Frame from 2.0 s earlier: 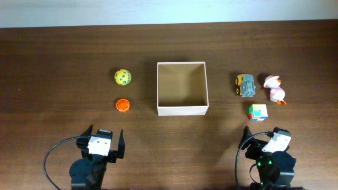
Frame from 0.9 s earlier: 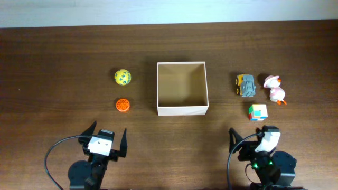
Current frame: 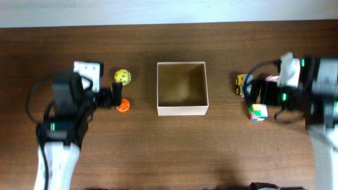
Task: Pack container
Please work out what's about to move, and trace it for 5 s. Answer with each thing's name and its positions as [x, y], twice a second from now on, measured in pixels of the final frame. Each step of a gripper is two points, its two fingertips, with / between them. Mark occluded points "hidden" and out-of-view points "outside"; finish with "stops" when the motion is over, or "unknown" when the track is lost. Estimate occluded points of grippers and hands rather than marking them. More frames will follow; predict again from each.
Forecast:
open white cardboard box: [182, 88] [182, 88] [182, 88] [182, 88] [182, 88] [184, 88] [187, 88] stops
grey and yellow toy truck: [246, 85] [246, 85] [246, 85] [228, 83] [205, 80] [193, 80] [195, 82] stops
robot's right gripper: [245, 84]/[272, 88] [241, 79]/[266, 82] [238, 87]/[254, 89] [241, 87]/[251, 88] [207, 66]/[218, 65] [183, 84]/[193, 84] [187, 85]/[202, 84] [191, 66]/[213, 64] [265, 61]/[296, 69] [269, 91]/[293, 97] [269, 90]/[283, 93]

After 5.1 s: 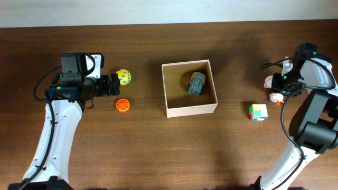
pink and white toy duck: [275, 89] [264, 80] [212, 63] [178, 81] [170, 88] stops
multicoloured puzzle cube: [258, 112] [258, 112] [258, 112] [258, 112] [258, 112] [258, 112] [258, 112] [258, 112] [257, 112] [253, 102] [249, 92]
robot's right gripper: [271, 92]/[279, 94] [272, 77]/[272, 77] [205, 67]/[205, 67] [177, 83]/[179, 83] [167, 83]/[179, 81] [221, 66]/[237, 67] [244, 92]/[268, 95] [248, 112]/[268, 115] [247, 108]/[262, 110] [247, 113]/[258, 115] [249, 104]/[259, 106]

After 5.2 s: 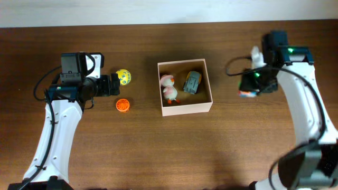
multicoloured puzzle cube: [248, 88] [194, 82] hidden hidden [194, 98] stops
yellow ball with blue marks: [123, 77] [123, 77] [123, 77] [123, 77] [123, 77] [123, 77] [123, 77] [123, 78] [126, 64] [162, 62] [173, 66]
robot's left gripper: [93, 83]/[118, 82] [93, 83]/[118, 82] [93, 83]/[118, 82] [93, 83]/[118, 82] [95, 83]/[121, 82] [90, 68]/[116, 66] [108, 70]/[130, 69] [120, 79]/[130, 79] [119, 64]/[131, 64] [163, 59]/[175, 60] [172, 70]/[183, 71]
robot's right gripper: [240, 88]/[251, 88] [191, 88]/[202, 86] [192, 99]/[204, 98] [195, 75]/[220, 71] [264, 66]/[292, 77] [272, 73]/[296, 88] stops

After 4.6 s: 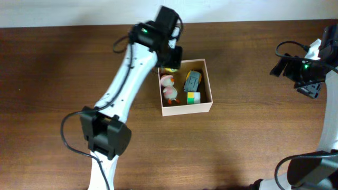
yellow ball with blue marks: [171, 63] [174, 67] [177, 71] [180, 75] [180, 75] [180, 75] [180, 75] [180, 75] [180, 75] hidden hidden
orange lattice disc: hidden hidden hidden [123, 105] [123, 105] [123, 105] [123, 106] [127, 95] [145, 84] [176, 99] [180, 103]
robot's left gripper: [169, 63]/[181, 64] [169, 70]/[184, 71] [153, 62]/[178, 66] [92, 75]/[120, 70] [110, 103]/[131, 100] [115, 108]/[129, 106] [116, 110]/[130, 108] [117, 105]/[129, 104] [153, 73]/[166, 74] [180, 96]/[194, 100] [160, 74]/[186, 78]

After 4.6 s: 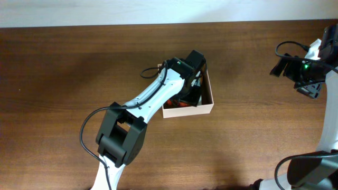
orange lattice disc: [183, 102] [179, 103] [175, 104] stops
robot's left gripper: [178, 97]/[196, 103] [148, 64]/[175, 67] [78, 61]/[111, 56] [75, 61]/[107, 55] [75, 61]/[107, 55] [75, 61]/[107, 55] [75, 61]/[107, 55] [75, 61]/[107, 55] [75, 61]/[107, 55] [75, 61]/[107, 55] [72, 38]/[105, 31]
robot's right gripper: [271, 72]/[295, 88] [271, 72]/[295, 88] [271, 72]/[295, 88] [254, 71]/[279, 83] [236, 64]/[267, 66] [249, 104]/[280, 104] [241, 125]/[269, 125] [238, 129]/[264, 128] stops

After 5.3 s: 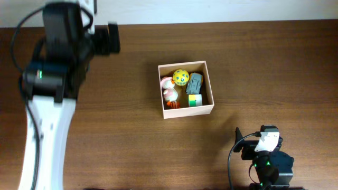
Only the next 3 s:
robot's left gripper: [79, 29]/[114, 30] [84, 95]/[116, 102] [95, 122]/[124, 128] [97, 125]/[125, 132] stops

